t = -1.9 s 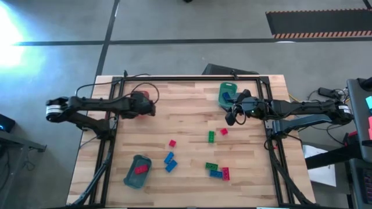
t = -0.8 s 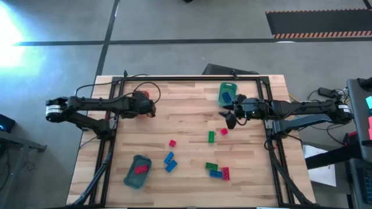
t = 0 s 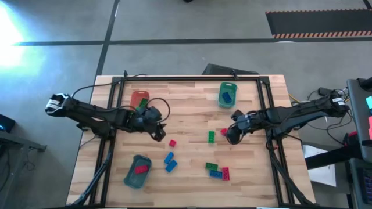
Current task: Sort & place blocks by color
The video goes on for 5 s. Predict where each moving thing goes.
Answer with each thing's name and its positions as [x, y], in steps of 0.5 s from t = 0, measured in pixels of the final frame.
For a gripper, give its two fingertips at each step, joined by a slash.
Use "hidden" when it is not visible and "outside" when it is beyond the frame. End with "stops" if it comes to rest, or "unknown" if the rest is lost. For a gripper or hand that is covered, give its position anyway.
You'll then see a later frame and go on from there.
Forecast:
small red block: [224, 132] [224, 132] [224, 132] [224, 132] [221, 128] [211, 133] [204, 150] [203, 151] stops
robot's left gripper: [163, 119]/[166, 124] [170, 119]/[173, 124] [170, 118]/[173, 123] [171, 117]/[174, 122] [171, 117]/[174, 123] [185, 127]/[186, 134] [196, 141]/[196, 149] [201, 149]/[199, 157] [202, 149]/[200, 157] [203, 150]/[201, 158] [203, 151]/[202, 154]
robot's right gripper: [225, 135]/[229, 131] [228, 137]/[234, 133] [223, 134]/[229, 130] [224, 133]/[228, 130] [223, 130]/[226, 127] [209, 138]/[210, 134] [206, 153]/[205, 149] [205, 155]/[204, 151] stops

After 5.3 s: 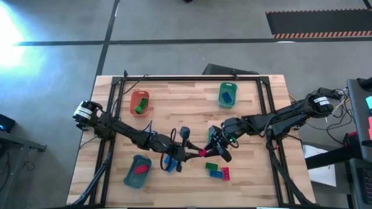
small red block: [202, 153] [203, 153] [201, 149] hidden hidden hidden hidden [138, 164] stops
robot's left gripper: [203, 151]/[202, 155] [203, 151]/[202, 154] [201, 147]/[200, 149] [179, 151]/[179, 153] [141, 164]/[142, 167] [138, 162]/[139, 167] [151, 157]/[152, 162] [169, 153]/[171, 158] stops
robot's right gripper: [204, 154]/[203, 151] [204, 153]/[202, 144] [216, 140]/[218, 131] [219, 131]/[223, 123] [217, 133]/[221, 125] [217, 133]/[221, 125] stops

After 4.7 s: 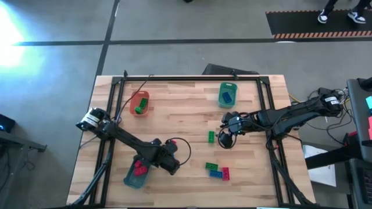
long blue block: hidden hidden hidden hidden [192, 146] [192, 143] [193, 142] [193, 142] [193, 141] [199, 130] [226, 92]
robot's left gripper: [170, 154]/[173, 158] [170, 154]/[173, 158] [172, 151]/[173, 153] [190, 140]/[191, 143] [192, 143]/[192, 147] [193, 141]/[193, 145] [194, 140]/[194, 144] [194, 140]/[194, 145] [194, 139]/[194, 144] [190, 133]/[192, 145] [173, 116]/[180, 126]
robot's right gripper: [216, 136]/[220, 128] [216, 135]/[220, 127] [215, 135]/[218, 127] [207, 144]/[207, 132] [199, 148]/[199, 136] [192, 149]/[192, 136] [191, 145]/[191, 135] [191, 144]/[191, 137] [191, 143]/[191, 139] [193, 136]/[193, 132] [227, 95]/[230, 94]

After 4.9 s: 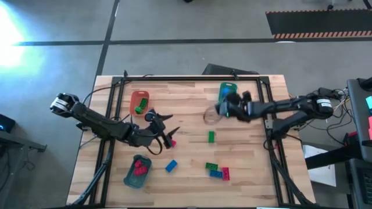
small red block: [173, 143] [173, 143] [173, 143] [173, 143] hidden hidden hidden hidden [153, 160] [144, 167] hidden
robot's left gripper: [173, 116]/[179, 126] [173, 116]/[180, 126] [174, 117]/[180, 127] [178, 132]/[182, 142] [174, 139]/[180, 145] [172, 140]/[178, 146] [173, 141]/[176, 144] [174, 141]/[177, 144] [169, 148]/[170, 153] [139, 162]/[141, 167] [138, 164]/[140, 169]
robot's right gripper: [225, 96]/[228, 95] [228, 94]/[233, 92] [223, 99]/[228, 97] [214, 114]/[219, 110] [214, 115]/[219, 111] [214, 115]/[219, 111] [215, 115]/[219, 111] [215, 115]/[219, 111] [215, 115]/[219, 111] [215, 115]/[219, 111] [214, 118]/[218, 114]

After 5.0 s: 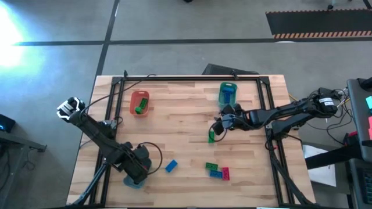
long green block: [212, 137] [212, 137] [212, 137] hidden hidden hidden hidden hidden hidden [188, 146] [186, 150]
robot's left gripper: [138, 164]/[140, 169] [141, 159]/[144, 167] [158, 143]/[161, 152] [159, 130]/[162, 140] [156, 128]/[158, 137] [155, 127]/[158, 136] [155, 128]/[158, 137] [160, 132]/[163, 141] [169, 140]/[172, 150] [181, 142]/[182, 153] [187, 143]/[186, 154]
robot's right gripper: [214, 118]/[218, 114] [212, 125]/[216, 120] [210, 132]/[214, 128] [214, 134]/[220, 131] [206, 141]/[216, 136] [207, 142]/[216, 138] [210, 140]/[214, 138] [209, 139]/[212, 137] [206, 135]/[208, 132] [192, 151]/[193, 146] [190, 154]/[190, 148]

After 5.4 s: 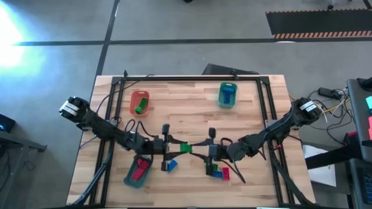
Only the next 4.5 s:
long green block: [186, 148] hidden hidden hidden hidden [140, 99] stops
robot's left gripper: [187, 143]/[187, 150] [178, 120]/[181, 124] [150, 89]/[154, 91] [141, 90]/[148, 93] [149, 94]/[157, 98] [170, 130]/[175, 139] [168, 152]/[174, 160] [171, 160]/[177, 168] [171, 163]/[177, 170] [176, 160]/[179, 164]
robot's right gripper: [190, 152]/[191, 146] [197, 139]/[201, 129] [201, 138]/[206, 128] [201, 138]/[206, 128] [201, 138]/[206, 129] [204, 138]/[209, 128] [204, 141]/[208, 130] [205, 142]/[208, 132] [205, 143]/[208, 132] [206, 146]/[209, 136]

